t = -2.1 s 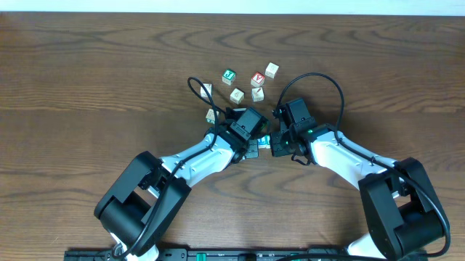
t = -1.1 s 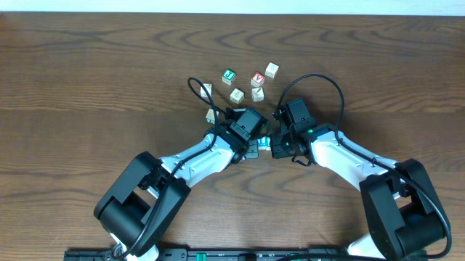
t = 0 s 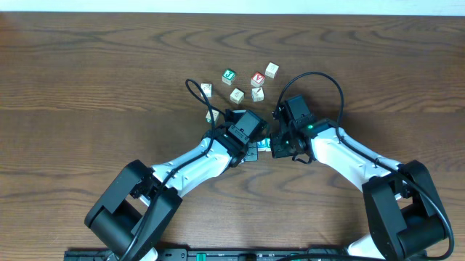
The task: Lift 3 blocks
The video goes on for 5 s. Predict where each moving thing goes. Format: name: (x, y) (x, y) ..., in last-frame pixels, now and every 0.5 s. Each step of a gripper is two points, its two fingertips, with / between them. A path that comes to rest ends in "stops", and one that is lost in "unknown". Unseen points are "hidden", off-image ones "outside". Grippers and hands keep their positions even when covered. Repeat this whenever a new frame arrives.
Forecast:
red U letter block: (251, 145) (252, 143) (252, 142) (252, 140) (252, 140) (252, 138) (253, 135) stops
blue letter block: (262, 145) (263, 143) (263, 141) (264, 139) (264, 139) (264, 138) stops
green letter block: (274, 144) (274, 142) (275, 140) (275, 138) (275, 138) (276, 137) stops
robot's left gripper: (241, 147)/(243, 147) (242, 146)/(243, 146) (242, 142)/(243, 142) (242, 141)/(244, 141) (243, 141)/(244, 141) (243, 140)/(244, 140) (243, 137)/(244, 137) stops
robot's right gripper: (276, 147)/(276, 147) (277, 144)/(277, 144) (277, 142)/(277, 142) (278, 141)/(278, 141) (278, 141)/(278, 141) (278, 140)/(278, 140) (278, 135)/(278, 135) stops

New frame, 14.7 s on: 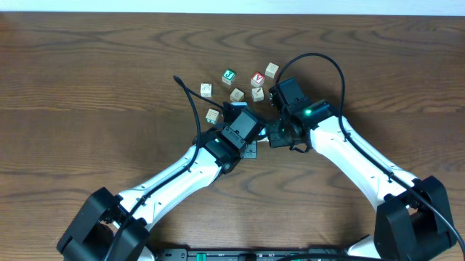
blue letter block: (262, 135) (262, 135) (262, 138) (262, 137) (261, 137) (261, 137) (262, 138) (263, 141) (263, 144) stops
green letter block: (274, 134) (273, 134) (274, 137) (273, 137) (273, 136) (273, 136) (273, 137) (274, 141) (274, 144) (275, 146) (275, 148)
robot's right gripper: (276, 136)/(276, 136) (276, 137)/(276, 137) (276, 141)/(276, 141) (275, 140)/(275, 140) (272, 139)/(272, 139) (273, 138)/(273, 138) (274, 141)/(274, 141) (275, 145)/(275, 145) (275, 146)/(275, 146) (277, 151)/(277, 151) (277, 153)/(277, 153)

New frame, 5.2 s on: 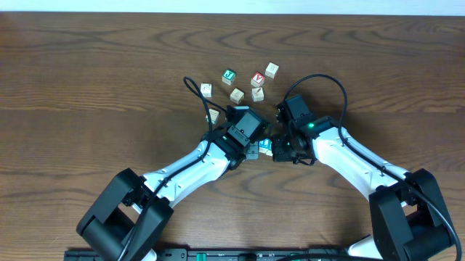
red U letter block: (253, 144) (254, 147) (255, 149) (255, 151) (255, 155) (255, 158) stops
blue letter block: (264, 146) (265, 148) (266, 149) (266, 151) (266, 154) (266, 157) stops
green letter block: (275, 149) (276, 149) (277, 149) (277, 151) (277, 154) stops
robot's left gripper: (243, 143)/(244, 142) (243, 147)/(244, 147) (244, 149)/(246, 149) (245, 152)/(246, 152) (245, 155)/(246, 155) (246, 159)/(247, 159) (245, 161)/(246, 161) (240, 161)/(244, 161) (214, 136)/(225, 134) (198, 119)/(223, 114) (175, 79)/(202, 73)
robot's right gripper: (277, 153)/(277, 153) (277, 152)/(277, 152) (278, 152)/(278, 152) (279, 153)/(279, 153) (279, 156)/(279, 156) (279, 161)/(279, 161) (281, 161)/(281, 161) (284, 162)/(284, 162) (281, 126)/(301, 125) (275, 124)/(306, 121) (275, 124)/(306, 121)

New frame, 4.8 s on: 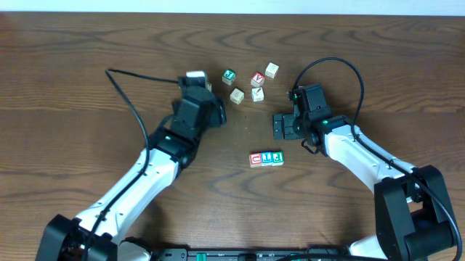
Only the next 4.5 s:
robot's left gripper: (190, 100)/(216, 96) (142, 82)/(171, 75) (110, 137)/(137, 128) (111, 155)/(134, 144) stops
robot's right gripper: (275, 124)/(306, 121) (275, 124)/(306, 121) (275, 124)/(306, 121) (275, 124)/(306, 121) (275, 124)/(306, 121) (276, 122)/(308, 119) (308, 137)/(346, 133) (337, 151)/(375, 153) (339, 151)/(379, 151) (339, 151)/(379, 151)

